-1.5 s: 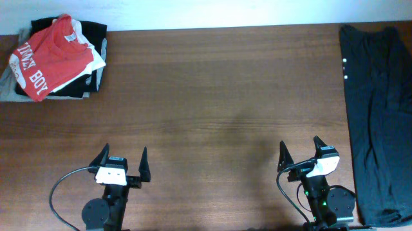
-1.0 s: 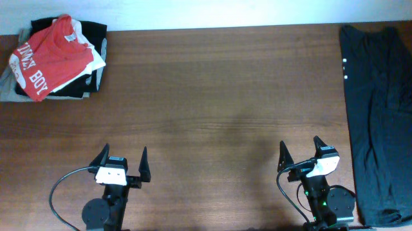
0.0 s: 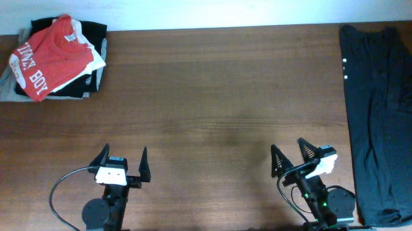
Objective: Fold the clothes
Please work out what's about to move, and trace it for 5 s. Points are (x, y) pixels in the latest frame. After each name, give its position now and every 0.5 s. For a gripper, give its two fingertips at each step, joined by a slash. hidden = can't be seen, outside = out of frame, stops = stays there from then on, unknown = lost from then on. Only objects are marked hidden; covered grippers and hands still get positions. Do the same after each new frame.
dark green Nike T-shirt: (384, 125) (384, 125) (384, 125) (384, 125) (384, 125) (384, 125) (357, 117) (308, 113) (247, 116) stops
robot's right gripper: (274, 146)/(300, 139) (298, 112)/(332, 110) (374, 34)/(411, 42) (376, 71)/(400, 77) (374, 71)/(387, 74) (375, 73)/(383, 75) (339, 50)/(339, 50) (144, 103)/(144, 103) (191, 61)/(217, 55) (245, 95)/(263, 97) (252, 95)/(263, 95)

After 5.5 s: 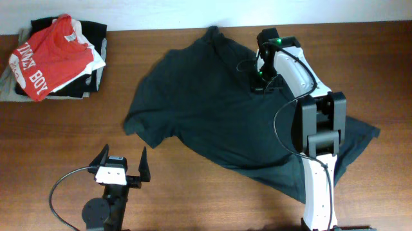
dark green Nike T-shirt: (247, 116) (248, 110) (248, 110) (248, 110) (248, 110) (248, 110) (247, 109) (245, 107) (244, 106) (244, 106) (241, 109)
robot's left gripper: (109, 145)/(144, 148) (109, 145)/(144, 148) (109, 145)/(144, 148) (109, 145)/(144, 148) (109, 145)/(144, 148) (109, 145)/(144, 148) (109, 145)/(144, 148) (110, 144)/(145, 148) (136, 125)/(164, 135) (133, 135)/(161, 125) (146, 138)/(149, 136)
robot's right gripper: (259, 92)/(259, 92) (325, 3)/(357, 8) (315, 45)/(352, 55) (289, 146)/(323, 156) (277, 158)/(299, 167) (290, 161)/(300, 165) (300, 155)/(300, 155) (261, 154)/(261, 154) (257, 151)/(257, 151) (255, 147)/(256, 147) (255, 147)/(256, 147)

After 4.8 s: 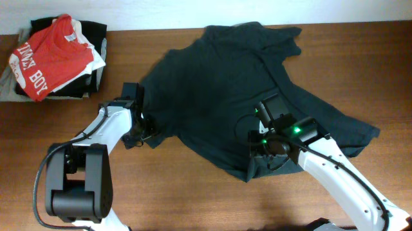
dark green Nike T-shirt: (244, 106) (236, 115) (227, 123) (220, 105) (248, 93) (238, 99) (225, 121) (248, 69) (248, 92) (243, 110) (238, 128)
robot's left gripper: (138, 143)/(158, 134) (142, 136)/(142, 136) (49, 125)/(49, 125) (67, 8)/(67, 8) (101, 64)/(101, 64) (102, 58)/(102, 58) (102, 87)/(102, 87) outside (126, 75)/(126, 75) (141, 155)/(141, 155) (145, 127)/(158, 122)
robot's right gripper: (255, 147)/(256, 147) (263, 138)/(263, 138) (384, 102)/(385, 102) outside (377, 47)/(377, 47) (356, 40)/(356, 40) (381, 95)/(381, 95) outside (372, 71)/(372, 71) (381, 161)/(382, 161) (369, 136)/(383, 157)

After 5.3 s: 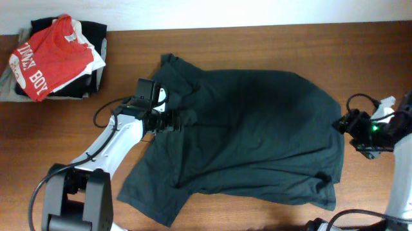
dark green Nike T-shirt: (235, 138) (227, 139) (219, 140) (212, 141) (222, 140) (231, 140) (230, 139) (227, 140) (224, 140) (214, 140) (205, 140)
robot's left gripper: (157, 122)/(180, 121) (173, 128)/(192, 133) (135, 131)/(135, 131) (99, 143)/(127, 127) (100, 144)/(128, 129) (124, 113)/(152, 106) (166, 107)/(192, 114) (163, 107)/(164, 107) (100, 108)/(129, 104) (129, 137)/(129, 137) (81, 154)/(109, 138)
robot's right gripper: (332, 124)/(350, 141) (321, 124)/(339, 139) (324, 126)/(338, 137) (320, 131)/(320, 131) (306, 136)/(306, 136) (339, 85)/(363, 103) (274, 85)/(302, 93) (270, 109)/(297, 117) (269, 119)/(296, 126) (269, 118)/(296, 124) (269, 115)/(296, 121)

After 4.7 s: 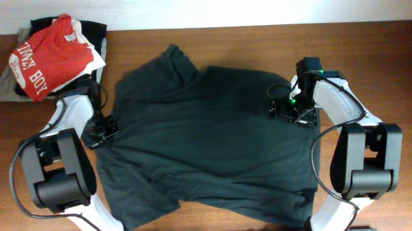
dark green Nike T-shirt: (206, 140) (205, 141) (205, 141) (199, 135) (192, 129) (190, 126) stops
robot's left gripper: (110, 145)/(110, 145) (133, 103)/(134, 103) (152, 90)/(152, 90) (132, 68)/(132, 68) (113, 43)/(142, 39) (114, 47)/(151, 41) (84, 177)/(114, 154) (94, 215)/(108, 184) (99, 193)/(101, 190) (100, 192)/(101, 190) (102, 188)/(102, 188)
robot's right gripper: (269, 117)/(296, 124) (278, 107)/(283, 108) (277, 104)/(277, 104) (282, 88)/(283, 88) (295, 51)/(322, 61) (302, 75)/(333, 88) (277, 117)/(309, 123) (274, 113)/(306, 119) (283, 112)/(316, 121) (284, 171)/(312, 189) (283, 196)/(284, 196)

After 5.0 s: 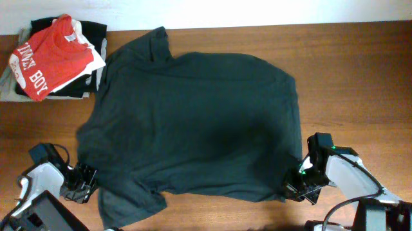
dark green Nike T-shirt: (187, 126) (187, 107) (187, 97) (187, 95) (187, 98) (188, 102) (188, 106) (190, 115) (191, 124) stops
robot's left gripper: (102, 188)/(102, 188) (92, 154)/(92, 154) (88, 106)/(88, 106) (84, 112)/(105, 94) (108, 123)/(108, 123) (97, 140)/(97, 140) (82, 148)/(86, 145) (108, 145)/(108, 145) (107, 175)/(108, 174) (96, 74)/(125, 64) (140, 62)/(163, 57)
robot's right gripper: (283, 196)/(284, 196) (292, 141)/(292, 141) (291, 118)/(291, 118) (280, 104)/(303, 116) (274, 126)/(275, 127) (284, 139)/(284, 139) (307, 134)/(317, 139) (285, 134)/(285, 134) (316, 159)/(320, 161) (302, 77)/(329, 88) (287, 93)/(313, 102)

